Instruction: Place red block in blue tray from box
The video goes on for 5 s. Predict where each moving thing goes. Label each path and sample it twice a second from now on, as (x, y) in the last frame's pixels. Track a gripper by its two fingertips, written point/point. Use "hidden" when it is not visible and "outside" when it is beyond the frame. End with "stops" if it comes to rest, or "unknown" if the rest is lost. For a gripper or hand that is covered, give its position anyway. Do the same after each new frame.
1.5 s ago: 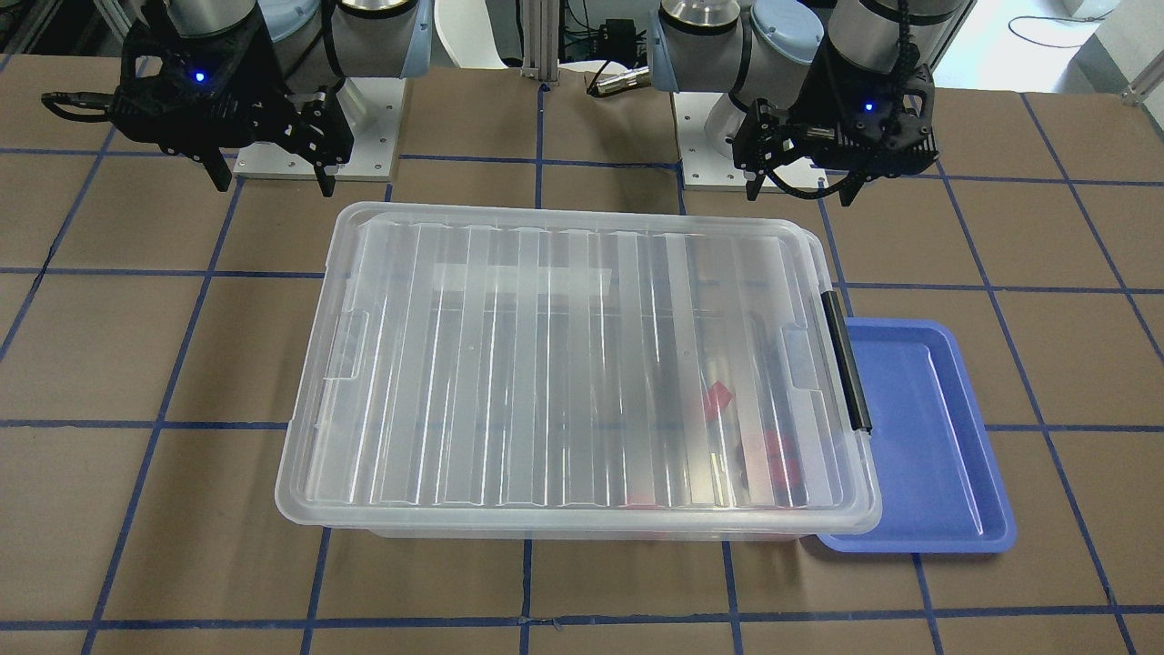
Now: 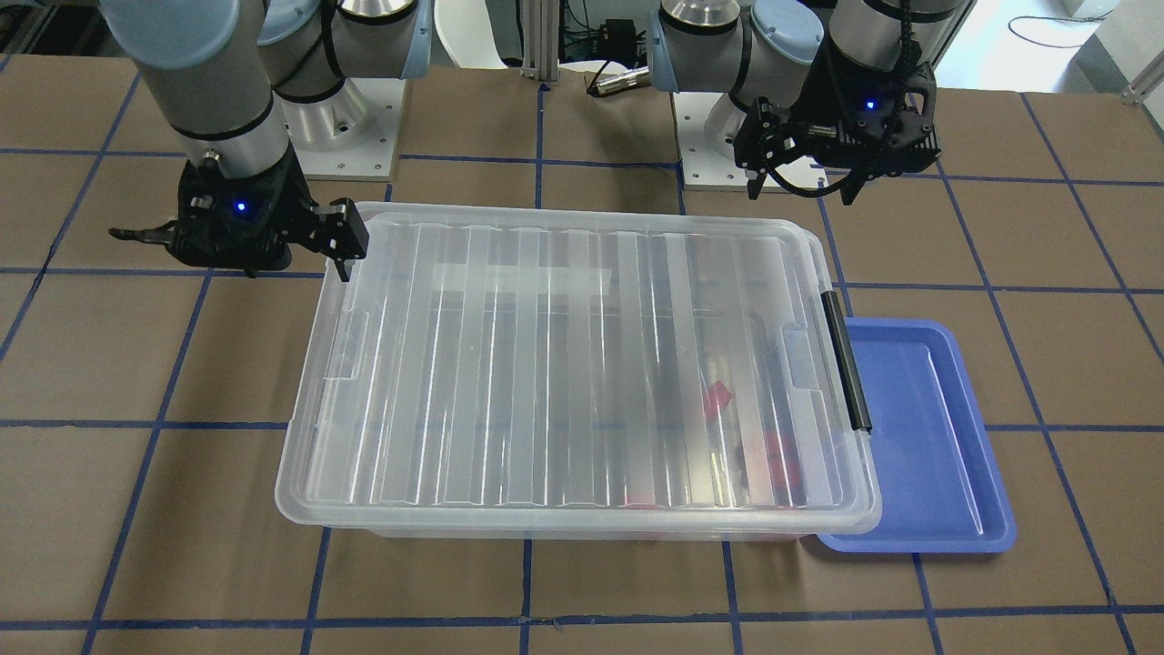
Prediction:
clear plastic box lid: (577, 366) (576, 366) (575, 366) (543, 365) (480, 363) (429, 361) (387, 359) (372, 357) (358, 356) (347, 355) (347, 355)
robot's left gripper: (839, 201)/(754, 195) (838, 201)/(754, 195) (838, 201)/(754, 195) (840, 201)/(755, 195) (839, 201)/(754, 195) (837, 205)/(753, 198) (836, 261)/(752, 244) (814, 312)/(739, 281) (794, 353)/(730, 312) (780, 380)/(723, 335) (761, 395)/(709, 350)
robot's right gripper: (343, 274)/(259, 269) (352, 311)/(272, 308) (340, 334)/(260, 332) (301, 343)/(220, 343) (234, 342)/(152, 343) (190, 338)/(105, 340) (151, 333)/(65, 337) (130, 328)/(43, 334) (120, 326)/(32, 332) (113, 325)/(25, 330) (94, 284)/outside

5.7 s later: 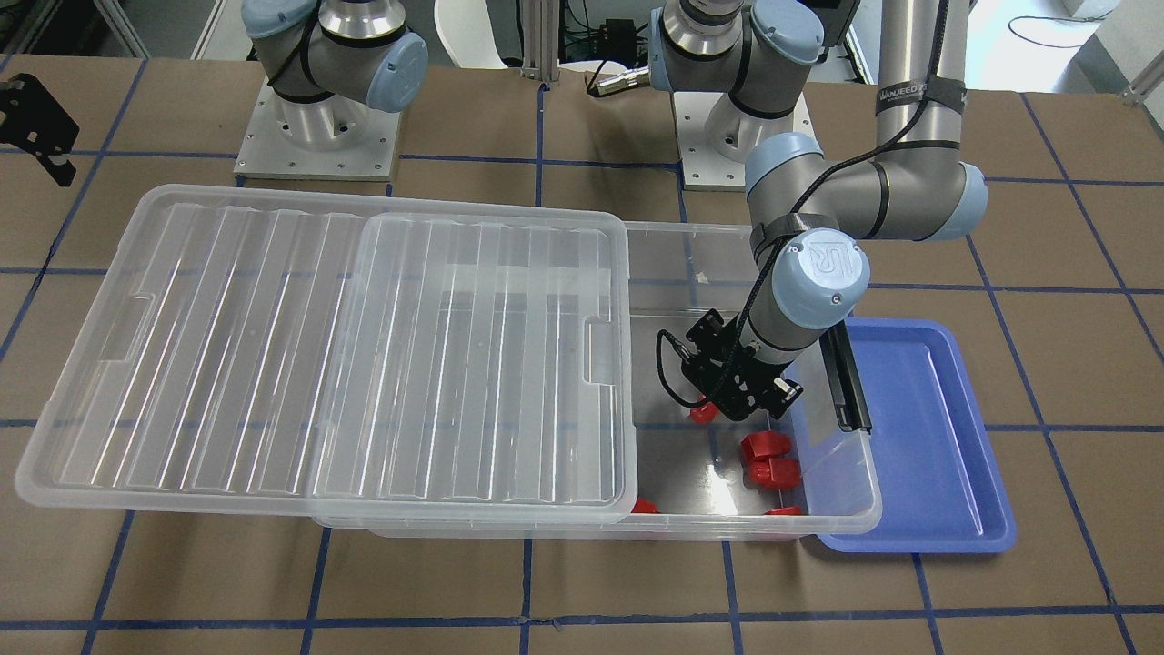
red block: (711, 400) hidden hidden hidden (717, 418) (736, 410) (771, 397) (812, 384) (925, 384) (942, 400) (920, 424)
robot's left gripper: (748, 403)/(700, 358) (741, 413)/(695, 367) (738, 419)/(694, 373) (733, 420)/(696, 381) (725, 417)/(708, 399) (733, 423)/(714, 404) (755, 402)/(732, 383) (824, 380)/(794, 368) (946, 377)/(916, 373) (955, 394)/(928, 393) (919, 426)/(895, 427)
robot's right gripper: (67, 181)/outside (220, 210)/(122, 202) (284, 220)/(189, 210) (281, 220)/(186, 209) (280, 216)/(184, 205) (275, 216)/(178, 204) (269, 216)/(172, 203) (269, 216)/(172, 203) (244, 213)/(144, 202) (129, 210)/(27, 205) (17, 235)/outside

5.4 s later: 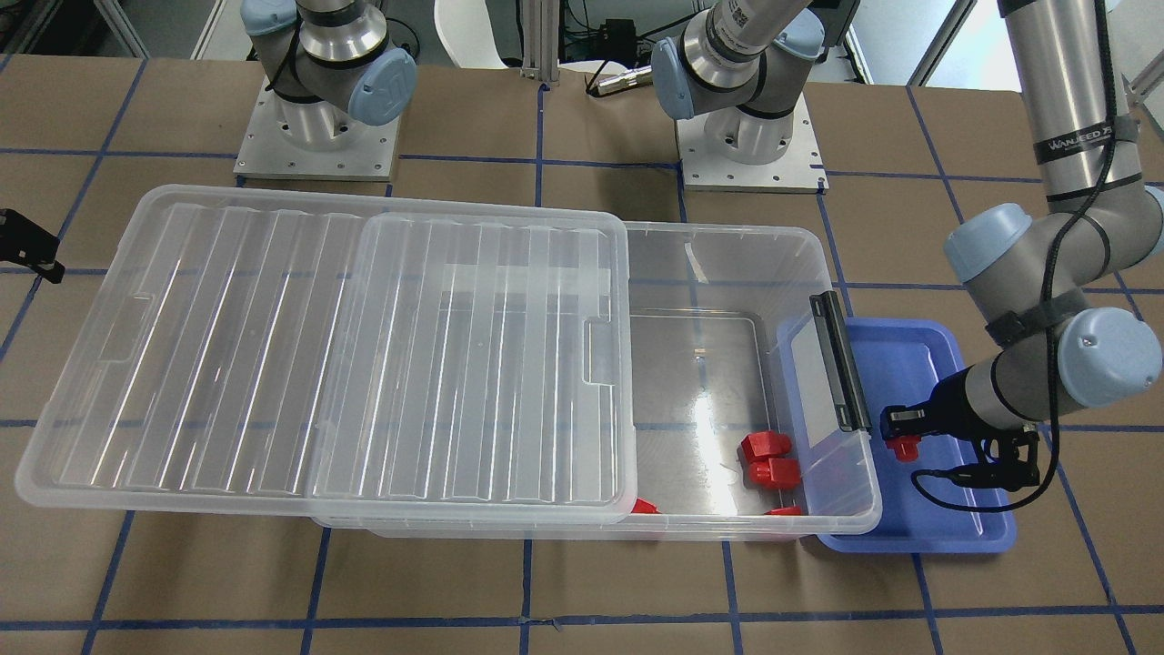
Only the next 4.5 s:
clear plastic box lid: (347, 355) (347, 355) (395, 359) (465, 362) (529, 366) (554, 366) (575, 366) stops
robot's left gripper: (904, 431)/(881, 432) (895, 431)/(873, 432) (901, 436)/(878, 437) (931, 431)/(874, 434) (975, 394)/(907, 396) (957, 331)/(878, 331) (855, 270)/(769, 264) (825, 228)/(740, 219) stops
robot's right gripper: (55, 274)/outside (92, 292)/(14, 294) (135, 308)/(58, 309) (188, 327)/(110, 325) (266, 340)/(187, 337) (301, 344)/(222, 341) (280, 337)/(194, 334) (260, 233)/(165, 229) (264, 189)/(166, 187) (336, 231)/(232, 228)

